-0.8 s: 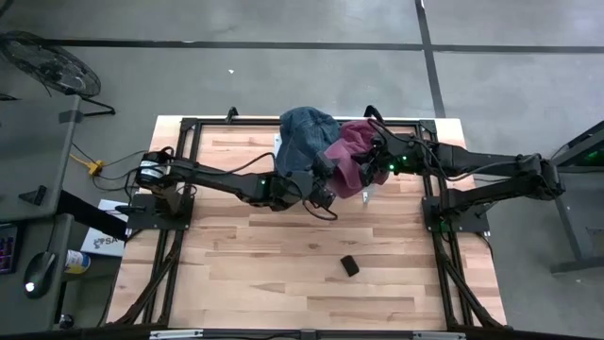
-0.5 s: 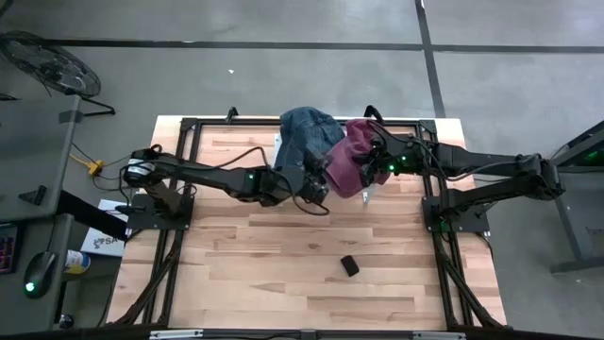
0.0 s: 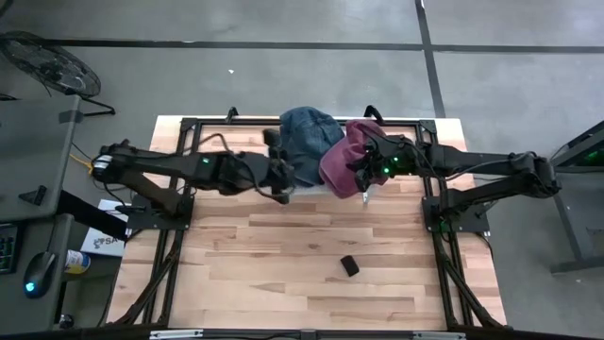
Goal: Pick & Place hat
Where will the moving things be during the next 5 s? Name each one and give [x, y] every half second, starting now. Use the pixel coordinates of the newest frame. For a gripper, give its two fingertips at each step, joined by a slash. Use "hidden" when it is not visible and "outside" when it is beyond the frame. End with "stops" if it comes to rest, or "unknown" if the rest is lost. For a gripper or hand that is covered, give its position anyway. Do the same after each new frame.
robot's left gripper: [306, 153]/[307, 160] [265, 136]/[267, 144] [236, 131]/[238, 138] [217, 140]/[220, 146] [215, 151]/[218, 156] [217, 161]/[218, 166] [225, 167]/[226, 171] [232, 172]/[232, 175] stops
robot's right gripper: [345, 165]/[345, 165] [340, 166]/[340, 166] [351, 157]/[351, 157] [380, 154]/[380, 154] [370, 166]/[370, 166] [376, 175]/[376, 175] [373, 179]/[373, 179] [372, 188]/[372, 188] [371, 200]/[371, 200] [369, 207]/[369, 207] [371, 208]/[371, 208]

